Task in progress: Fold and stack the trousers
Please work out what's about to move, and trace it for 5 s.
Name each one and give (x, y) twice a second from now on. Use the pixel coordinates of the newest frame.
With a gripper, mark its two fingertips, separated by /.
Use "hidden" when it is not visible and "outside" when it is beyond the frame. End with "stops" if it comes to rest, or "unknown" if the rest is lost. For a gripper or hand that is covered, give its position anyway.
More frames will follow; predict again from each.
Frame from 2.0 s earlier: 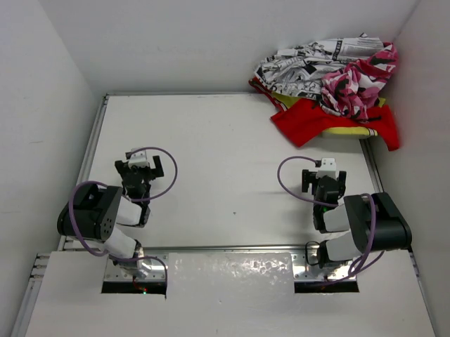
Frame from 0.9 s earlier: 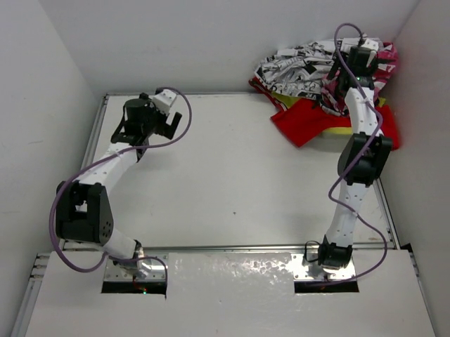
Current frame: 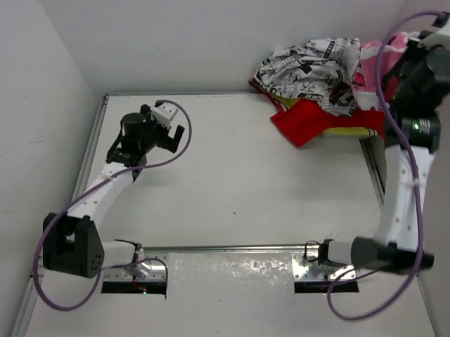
pink camouflage trousers: (385, 70) (403, 70) (381, 112) (302, 135) (232, 143) stops
black-and-white newsprint trousers: (311, 73) (308, 94) (306, 102) (307, 106) (308, 109) (308, 109) (308, 108) (300, 90) (308, 81) (316, 82) (318, 84)
robot's left gripper: (160, 121)/(181, 134) (171, 131)/(193, 145) (167, 130)/(189, 143) (166, 118)/(190, 128) (154, 117)/(180, 125) (180, 142)/(198, 155) (184, 146)/(201, 159) (179, 146)/(197, 159) (179, 147)/(198, 160) (181, 148)/(200, 160) (179, 154)/(196, 161)
robot's right gripper: (418, 42)/(419, 43) outside outside outside (210, 80)/(233, 76) (292, 140)/(317, 139) (293, 171)/(305, 169) (305, 84)/(305, 84) (367, 58)/(384, 66) (326, 83)/(345, 84) (246, 151)/(261, 146)

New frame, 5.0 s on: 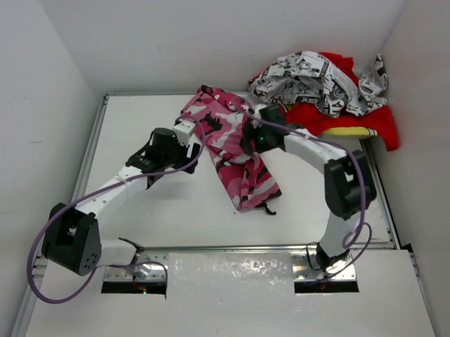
pink camouflage trousers: (235, 143) (211, 161) (195, 161) (195, 161) (216, 159) (221, 149) (220, 150) (218, 156) (218, 156) (222, 159) (234, 170)
robot's left gripper: (179, 154)/(196, 161) (145, 158)/(166, 159) (136, 169)/(151, 183) (148, 209)/(149, 209) (96, 147)/(96, 147) (70, 128)/(70, 128) (97, 153)/(97, 153) (99, 155)/(99, 155) (97, 155)/(97, 155) (85, 144)/(85, 144) (66, 135)/(66, 135)
robot's right gripper: (246, 151)/(261, 147) (197, 184)/(201, 180) (210, 160)/(227, 155) (215, 165)/(219, 165) (293, 140)/(293, 140) (328, 141)/(328, 141) (320, 139)/(343, 146) (293, 176)/(310, 187) (293, 177)/(307, 188) (317, 165)/(317, 165) (365, 161)/(365, 161)

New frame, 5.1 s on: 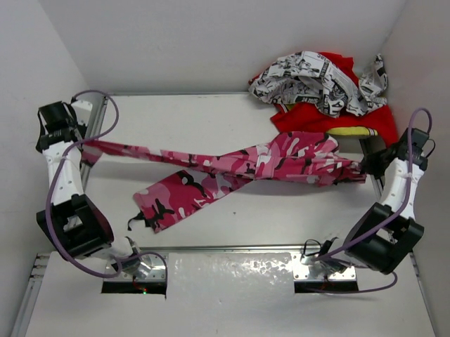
pink camouflage trousers: (236, 172) (247, 181) (256, 196) (255, 196) (254, 195) (253, 195) (253, 195) (252, 195) (246, 191) (242, 194) (240, 201)
robot's left gripper: (68, 144)/(68, 144) (70, 185)/(70, 185) (79, 241)/(88, 246) (77, 159)/(93, 168) (100, 182)/(101, 182) (116, 154)/(124, 154) (124, 158)/(132, 157) (126, 157)/(127, 157) (80, 169)/(81, 169) (75, 261)/(76, 261) (57, 254)/(72, 252)
robot's right gripper: (363, 165)/(363, 165) (369, 190)/(369, 190) (376, 215)/(376, 215) (374, 199)/(386, 216) (362, 167)/(380, 178) (319, 164)/(338, 167) (315, 184)/(334, 186) (308, 201)/(326, 204) (305, 197)/(322, 202) (304, 192)/(320, 199) (304, 191)/(322, 197)

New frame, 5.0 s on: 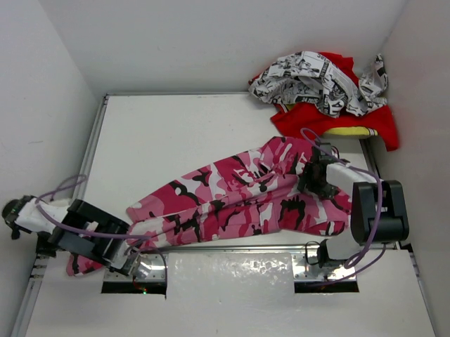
pink camouflage trousers: (240, 201) (240, 201) (237, 199) (225, 195) (227, 192) (229, 189) stops
robot's left gripper: (57, 254)/(72, 252) (118, 186)/(133, 193) (129, 208)/(139, 214) (124, 143)/(124, 143) (96, 129)/(112, 133) (66, 229)/(86, 227) (82, 217)/(82, 217) (89, 202)/(93, 202) (82, 150)/(92, 150) (119, 146)/(134, 145) (128, 145)/(128, 145)
robot's right gripper: (304, 191)/(322, 197) (308, 177)/(326, 182) (308, 178)/(327, 183) (314, 183)/(331, 191) (319, 162)/(338, 171) (339, 195)/(357, 211) (339, 217)/(356, 232) (353, 221)/(368, 239) (365, 195)/(384, 210) (361, 176)/(381, 189) (348, 169)/(367, 181)

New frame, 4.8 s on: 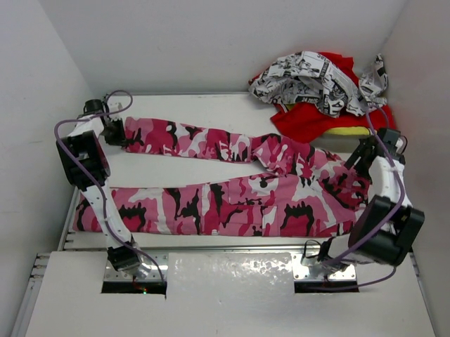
pink camouflage trousers: (231, 186) (226, 187) (220, 194) (219, 194) (220, 198) (220, 199) (220, 199) (220, 199) (218, 195) (219, 193) (222, 194)
robot's left gripper: (128, 145)/(129, 145) (112, 151)/(112, 151) (91, 168)/(91, 168) (87, 148)/(87, 148) (76, 175)/(90, 171) (96, 164)/(110, 162) (95, 174)/(102, 172) (101, 168)/(101, 168) (97, 154)/(97, 154) (83, 113)/(83, 113) (94, 187)/(94, 187)
robot's right gripper: (351, 169)/(370, 181) (352, 176)/(363, 183) (349, 192)/(353, 194) (353, 195)/(356, 198) (356, 200)/(360, 203) (359, 191)/(367, 195) (353, 163)/(371, 173) (334, 167)/(352, 176) (335, 171)/(335, 171) (364, 138)/(364, 138) (343, 185)/(356, 198)

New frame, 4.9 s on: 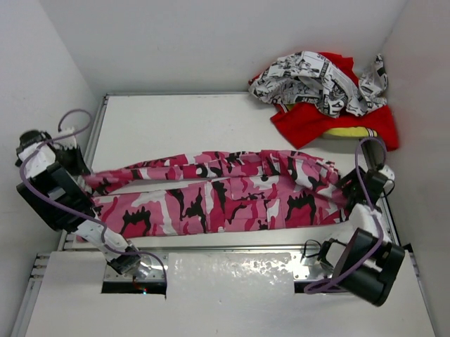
pink camouflage trousers: (221, 194) (224, 195) (225, 195) (225, 195) (225, 194) (224, 208) (218, 207) (226, 212) stops
robot's left gripper: (90, 173)/(90, 173) (95, 188)/(95, 188) (93, 185)/(93, 185) (93, 185)/(93, 185) (80, 162)/(80, 162) (88, 208)/(88, 208) (67, 174)/(67, 174) (80, 243)/(80, 243) (66, 248)/(78, 251) (63, 218)/(67, 219) (82, 222)/(91, 222)
robot's right gripper: (341, 180)/(353, 192) (366, 165)/(378, 179) (325, 165)/(339, 181) (324, 186)/(324, 186) (346, 163)/(346, 163) (352, 220)/(352, 220) (368, 179)/(368, 179) (363, 214)/(363, 214) (364, 208)/(374, 221) (371, 172)/(384, 184) (345, 165)/(359, 172)

